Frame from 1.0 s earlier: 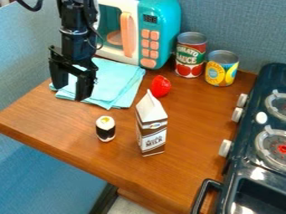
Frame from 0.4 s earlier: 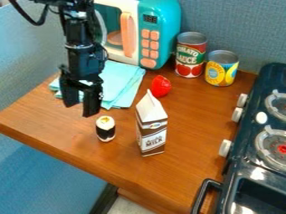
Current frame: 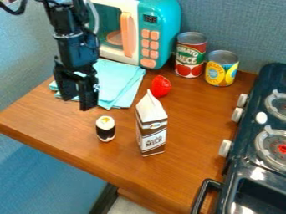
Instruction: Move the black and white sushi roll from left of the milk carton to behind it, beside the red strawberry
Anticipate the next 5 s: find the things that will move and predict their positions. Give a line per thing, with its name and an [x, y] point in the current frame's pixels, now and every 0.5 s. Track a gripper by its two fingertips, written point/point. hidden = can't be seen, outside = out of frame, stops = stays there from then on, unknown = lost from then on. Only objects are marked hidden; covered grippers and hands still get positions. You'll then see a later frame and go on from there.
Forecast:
black and white sushi roll: [105, 129] [105, 129] [105, 129] [105, 129] [107, 130] [109, 125] [108, 100] [129, 72] [157, 82] [169, 102] [167, 105]
black robot gripper: [69, 98]/[87, 109] [76, 108]/[93, 121] [82, 118]/[98, 133] [87, 120]/[104, 136] [96, 128]/[111, 143] [98, 125]/[110, 136] [97, 100]/[109, 110] [119, 75]/[131, 83] [146, 82]/[157, 91] [157, 100]/[170, 111] [156, 104]/[170, 118]

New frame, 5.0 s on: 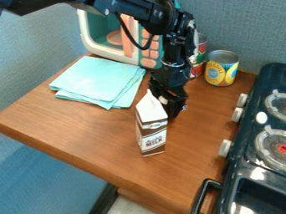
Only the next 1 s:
black robot gripper: [156, 104]/[170, 118] [154, 100]/[169, 115] [140, 78]/[157, 92]

